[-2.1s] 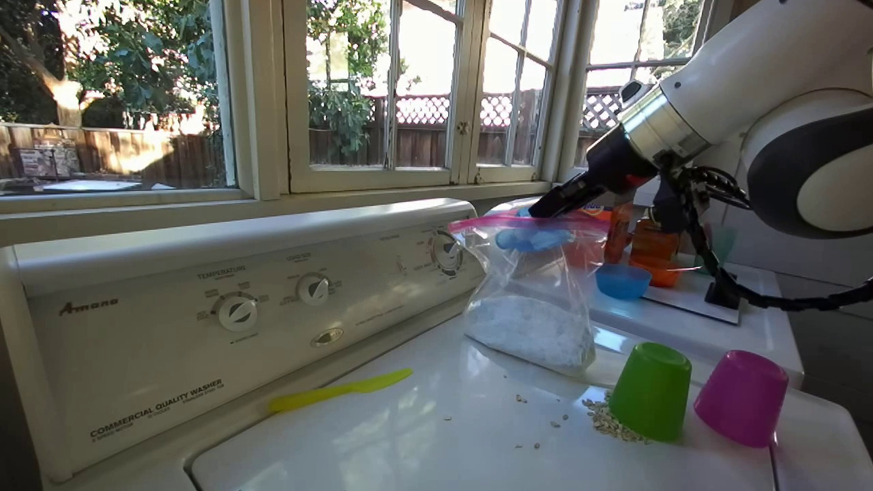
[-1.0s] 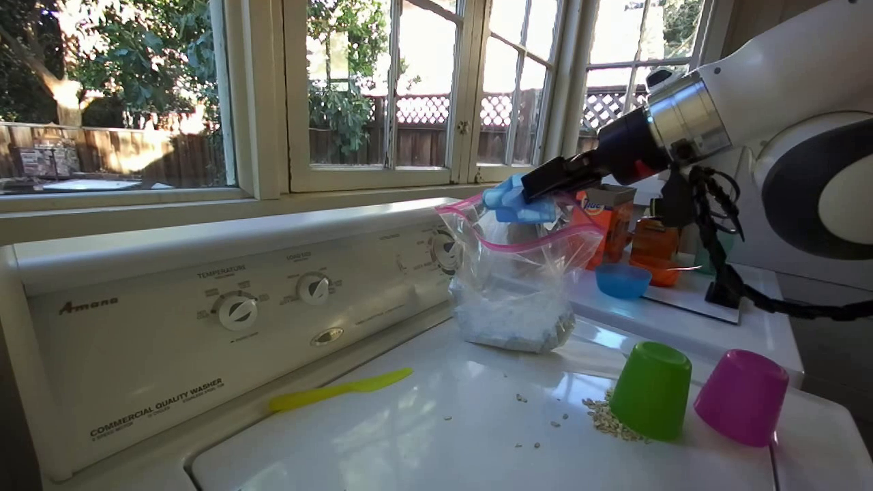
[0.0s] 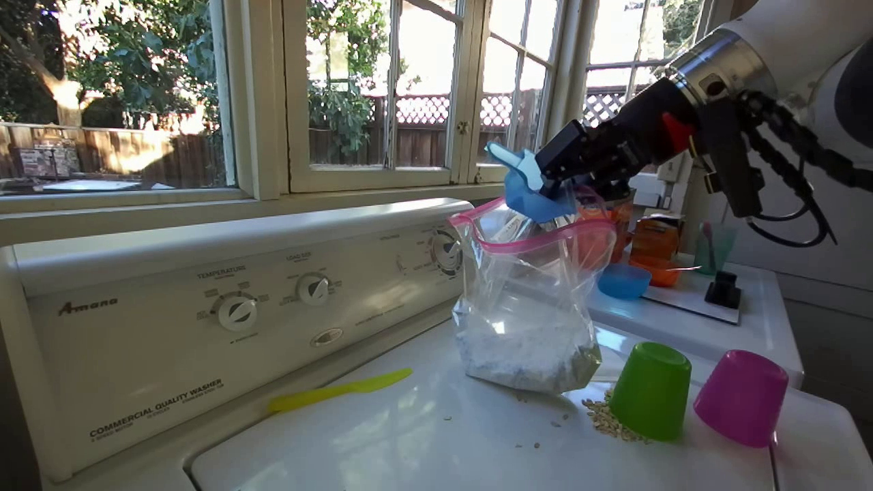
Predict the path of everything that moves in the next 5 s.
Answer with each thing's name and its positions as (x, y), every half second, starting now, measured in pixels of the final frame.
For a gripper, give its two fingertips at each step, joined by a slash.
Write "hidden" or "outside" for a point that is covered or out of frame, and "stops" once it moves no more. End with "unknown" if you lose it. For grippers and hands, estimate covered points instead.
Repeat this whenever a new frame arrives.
blue plastic measuring scoop: (535, 191) (527, 199) (533, 229) (550, 274) (557, 300) (563, 327) (571, 323) stops
clear zip bag of white powder: (529, 300) (528, 305) (530, 316) (536, 330) (541, 340) (545, 351) stops
gripper: (535, 208)/(533, 206) (528, 220)/(525, 217) (545, 248)/(541, 246) (572, 300)/(569, 299) (587, 336)/(583, 334) (590, 355)/(586, 353) (602, 348)/(569, 335) (609, 317)/(556, 296) (602, 302)/(553, 288) (591, 288)/(550, 286) (571, 289)/(538, 295)

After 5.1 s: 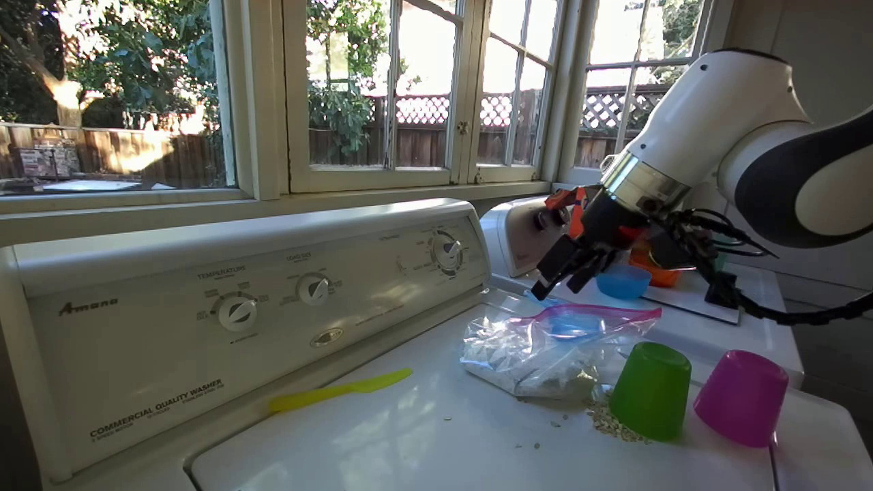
blue plastic measuring scoop: (572, 322) (572, 322) (572, 324) (561, 316) (549, 277) (538, 230) (535, 218) (543, 224) (591, 272) (627, 306) (673, 327)
clear zip bag of white powder: (550, 352) (550, 352) (550, 352) (544, 348) (541, 328) (538, 317) stops
gripper: (569, 290)/(537, 297) (558, 282)/(531, 296) (546, 296)/(529, 308) (533, 300)/(526, 305) (515, 249)/(509, 253) (512, 194)/(505, 196) (496, 180)/(489, 181) (498, 172)/(493, 170) (530, 218)/(530, 218) (565, 263)/(566, 266) (611, 294)/(607, 300)

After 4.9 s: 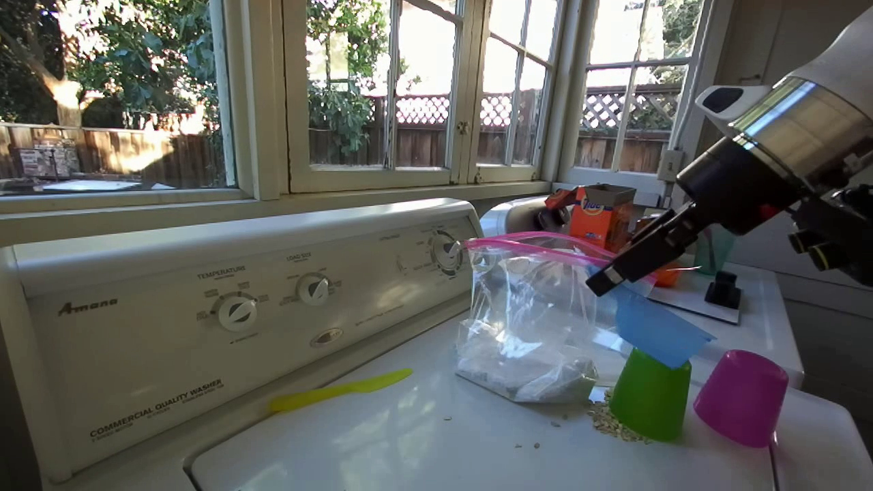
blue plastic measuring scoop: (659, 327) (711, 326) (741, 314) (727, 295) (681, 293) (637, 302) (622, 318) (611, 333) (609, 341) stops
gripper: (595, 285)/(591, 290) (647, 303)/(641, 310) (671, 279)/(665, 284) (670, 266)/(663, 270) (636, 267)/(627, 269) (605, 278)/(595, 279) (596, 292)/(585, 293) (596, 309)/(585, 311) (599, 304)/(571, 309) (605, 254)/(560, 256) (639, 233)/(594, 235)

